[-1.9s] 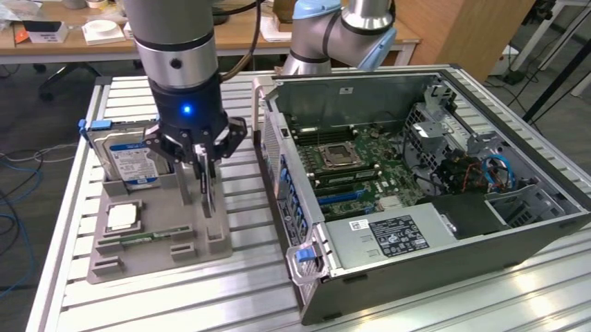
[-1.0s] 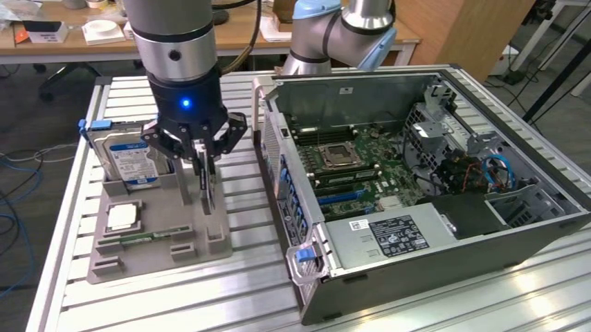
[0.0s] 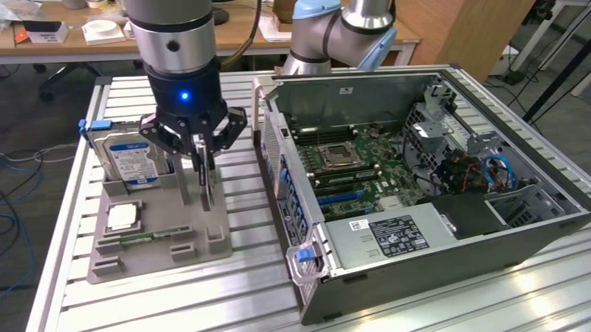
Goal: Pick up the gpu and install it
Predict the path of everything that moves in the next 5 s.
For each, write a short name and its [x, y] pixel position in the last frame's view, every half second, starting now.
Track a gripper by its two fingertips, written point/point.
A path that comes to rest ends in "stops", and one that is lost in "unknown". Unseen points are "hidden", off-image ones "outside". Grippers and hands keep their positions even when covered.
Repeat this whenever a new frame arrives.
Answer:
graphics card: [205, 175] [205, 172] [204, 170] [204, 167] [203, 164] [203, 161] [202, 157] [202, 152] [202, 148] [201, 145] [200, 142]
gripper: [210, 167]/[199, 168] [210, 165]/[198, 166] [210, 162]/[198, 163] [209, 159]/[198, 161] [209, 157]/[197, 158] [208, 153]/[196, 154] [208, 149]/[196, 150] [207, 145]/[195, 147] [207, 142]/[195, 143] [207, 139]/[194, 140] [206, 135]/[193, 136]

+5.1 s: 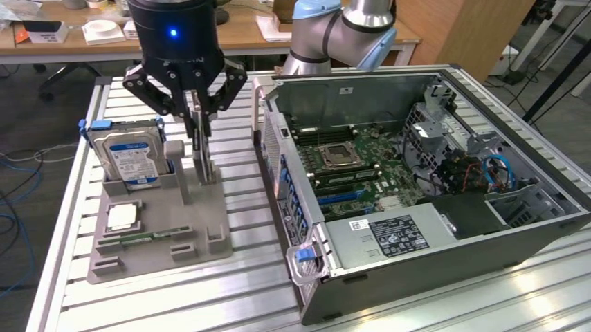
graphics card: [200, 141] [200, 136] [199, 133] [199, 132] [199, 130] [202, 130] [206, 129] [210, 128] [214, 128] [217, 127] [220, 126]
gripper: [206, 134]/[193, 135] [205, 130]/[192, 131] [205, 126]/[192, 127] [205, 124]/[191, 125] [205, 124]/[191, 125] [207, 124]/[194, 125] [211, 123]/[198, 124] [215, 123]/[202, 124] [218, 123]/[206, 124] [223, 122]/[210, 123] [225, 121]/[212, 122]

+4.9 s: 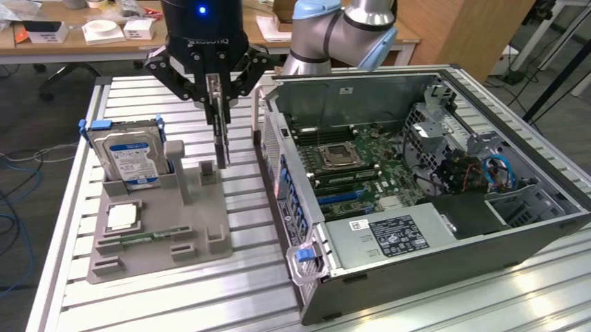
graphics card: [220, 126] [223, 125] [226, 123] [232, 123] [237, 122] [242, 122] [247, 122] [252, 121] [257, 121] [261, 120] [267, 119]
gripper: [225, 122]/[212, 123] [227, 120]/[214, 121] [232, 119]/[219, 120] [237, 118]/[224, 119] [242, 118]/[229, 119] [246, 117]/[234, 118] [250, 117]/[238, 118] [255, 117]/[242, 117] [260, 116]/[247, 117] [265, 116]/[253, 116] [269, 115]/[257, 116]

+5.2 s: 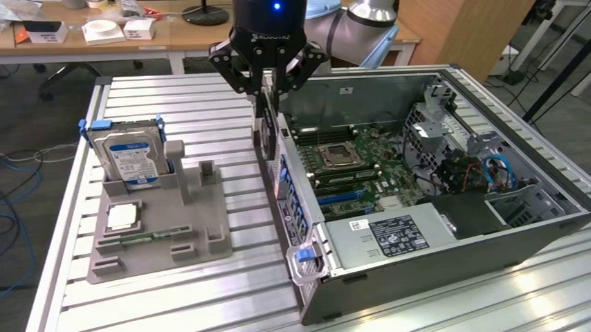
graphics card: [269, 119] [272, 118] [276, 117] [282, 117] [288, 116] [295, 116] [301, 115] [307, 114] [314, 114] [320, 113] [326, 113]
gripper: [271, 115]/[259, 116] [273, 114]/[261, 115] [278, 113]/[266, 114] [284, 112]/[273, 113] [291, 112]/[279, 113] [297, 111]/[286, 112] [303, 111]/[292, 111] [309, 110]/[298, 111] [315, 110]/[304, 110] [320, 109]/[309, 110] [326, 109]/[315, 109]

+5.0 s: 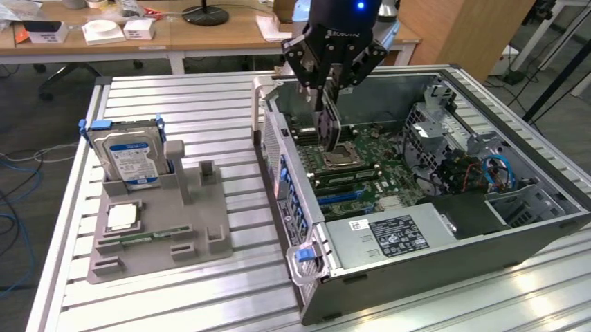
graphics card: [326, 113] [331, 112] [337, 112] [343, 112] [347, 111] [352, 110] [357, 110] [362, 109] [367, 108] [371, 108] [376, 107]
gripper: [326, 109]/[315, 109] [332, 108]/[321, 109] [337, 108]/[326, 108] [342, 108]/[331, 108] [347, 107]/[336, 108] [352, 107]/[342, 107] [357, 106]/[347, 107] [362, 106]/[352, 106] [367, 105]/[356, 106] [371, 105]/[361, 105] [376, 104]/[366, 105]

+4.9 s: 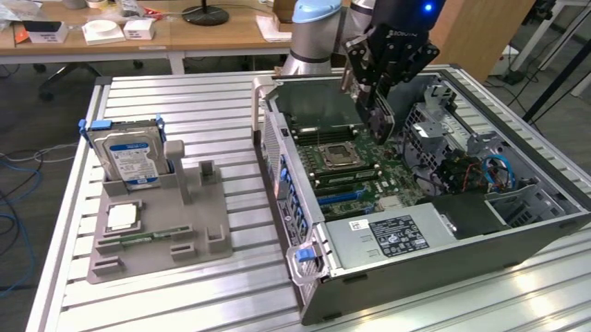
graphics card: [375, 107] [379, 106] [383, 106] [386, 106] [390, 105] stops
gripper: [375, 105]/[365, 105] [379, 104]/[369, 105] [384, 104]/[374, 104] [388, 103]/[378, 104] [392, 103]/[383, 103] stops

